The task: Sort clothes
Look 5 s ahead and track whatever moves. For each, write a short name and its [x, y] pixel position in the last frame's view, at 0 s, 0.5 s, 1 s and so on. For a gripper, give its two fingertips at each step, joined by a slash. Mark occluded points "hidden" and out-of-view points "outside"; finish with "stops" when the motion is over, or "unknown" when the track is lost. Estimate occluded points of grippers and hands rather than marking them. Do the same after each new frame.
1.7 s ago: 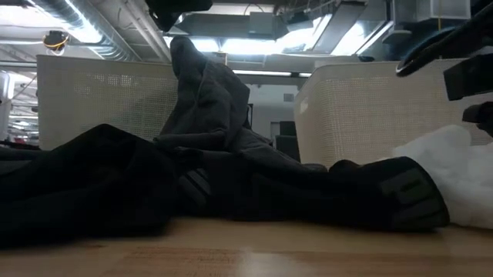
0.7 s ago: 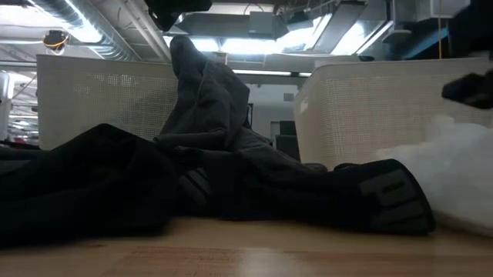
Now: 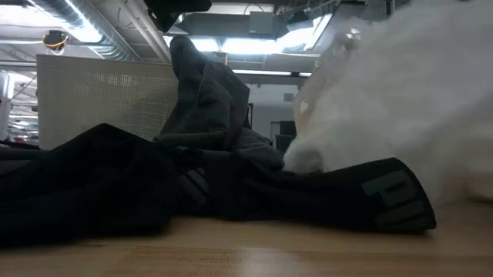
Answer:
white cloth: [412, 106] [413, 95] [421, 71] [434, 39] [427, 34] [406, 47] [389, 60] hidden hidden hidden hidden
robot's left gripper: [209, 5]/outside [209, 5]/outside [209, 5]/outside [208, 5]/outside [209, 6]/outside [211, 4]/outside [211, 4]/outside [210, 5]/outside [210, 5]/outside [191, 22]/[186, 1] [144, 59]/[146, 44]
robot's right gripper: [449, 21]/[442, 27] outside outside outside outside outside [355, 59]/[357, 58] [355, 100]/[357, 98] [351, 86]/[357, 82] [342, 29]/[344, 40] [324, 6]/[316, 23]

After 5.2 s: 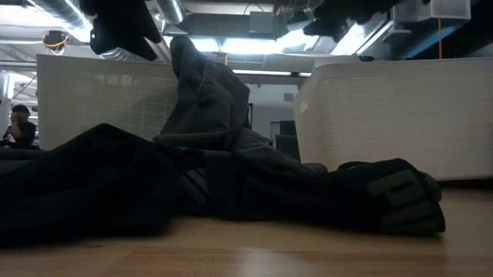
grey garment: [210, 123] [210, 124] [211, 124] [212, 126] [215, 128] [219, 125] [217, 104] [204, 88] [183, 68] [158, 51] [132, 38]
black garment with three stripes: [100, 189] [100, 189] [100, 189] [100, 189] [100, 189] [100, 189] [111, 193] [116, 195] [115, 190] stops
black garment with grey lettering: [333, 195] [333, 195] [333, 195] [333, 195] [333, 195] [332, 194] [353, 199] [367, 203] stops
robot's left gripper: [156, 58]/[159, 44] [172, 64]/[175, 50] [180, 72]/[187, 58] [212, 95]/[221, 83] [216, 139]/[225, 135] [209, 140]/[210, 140] [231, 37]/[231, 37] outside outside outside outside
robot's right gripper: [315, 14]/[305, 31] [280, 71]/[272, 79] [242, 91]/[239, 96] [224, 117]/[225, 119] [224, 118]/[224, 120] [240, 73]/[240, 77] [284, 55]/[284, 57] [285, 56]/[285, 59] [285, 56]/[285, 60] stops

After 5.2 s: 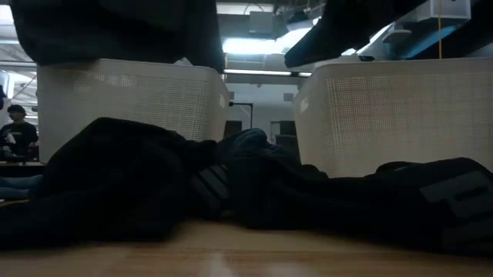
grey garment: [122, 32] [123, 52] [134, 57] [148, 60] [153, 66] [157, 74] hidden hidden hidden hidden hidden
robot's left gripper: outside [182, 9]/[183, 9] [171, 88]/[171, 88] [157, 136]/[157, 136] [155, 124]/[160, 125] [167, 74]/[173, 73] [183, 22]/[186, 14] outside [236, 29]/[232, 16] [250, 82]/[247, 76] [248, 128]/[249, 131]
robot's right gripper: [287, 60]/[288, 65] [293, 69]/[293, 73] stops

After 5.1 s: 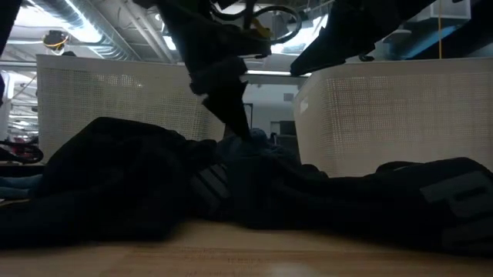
blue garment: [254, 152] [254, 156] [285, 154] [287, 154] [287, 154] [287, 156] [287, 162] [285, 159] [280, 129] [273, 38] [221, 16]
robot's left gripper: [245, 132]/[248, 136] [243, 152]/[252, 159] [280, 143]/[288, 143] [290, 119]/[299, 114] [295, 120]/[304, 114] [280, 135]/[297, 129] [302, 176]/[323, 173] [307, 193]/[309, 193] [299, 114]/[301, 113] outside outside
robot's right gripper: [293, 69]/[293, 73] [293, 69]/[293, 73] [298, 75]/[296, 78] [339, 89]/[330, 91] [343, 147]/[343, 143] [336, 153]/[337, 151] [324, 171]/[325, 165] [321, 177]/[322, 169] [339, 100]/[337, 99] [343, 97]/[345, 94] [344, 98]/[345, 94]

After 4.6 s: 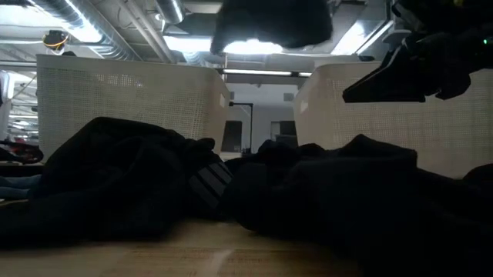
blue garment: [272, 20] [208, 15] [156, 62] [154, 69] [154, 73] [154, 73] [154, 73] hidden hidden hidden hidden
black garment with three stripes: [114, 187] [114, 187] [114, 187] [114, 187] [114, 187] [114, 187] [114, 187] [115, 188] [117, 190] [120, 189] [173, 155]
robot's left gripper: outside outside [165, 58]/[167, 59] [159, 68]/[162, 69] [158, 60]/[169, 63] outside [214, 12]/outside [194, 119]/[182, 113] [173, 199]/[156, 208] [165, 208]/[162, 210] [205, 132]/[205, 132]

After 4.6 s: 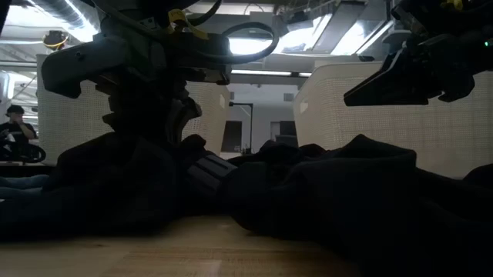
black garment with three stripes: [121, 189] [185, 146] [250, 103] [292, 60] [309, 21] [308, 26] [319, 49] [312, 88] stops
robot's left gripper: [165, 205]/[164, 205] [217, 110]/[217, 110] [271, 21]/[271, 20] outside outside outside [298, 4]/[298, 3] [317, 87]/[317, 87] [304, 68]/[310, 66] outside [221, 77]/[209, 56]
robot's right gripper: [345, 101]/[345, 97] [345, 101]/[345, 97] [345, 101]/[345, 97] [345, 101]/[346, 98] [345, 101]/[346, 98] [346, 102]/[346, 98] [342, 106]/[342, 103] [342, 107]/[341, 105] [342, 108]/[342, 106] [343, 108]/[341, 106] [355, 84]/[337, 93]

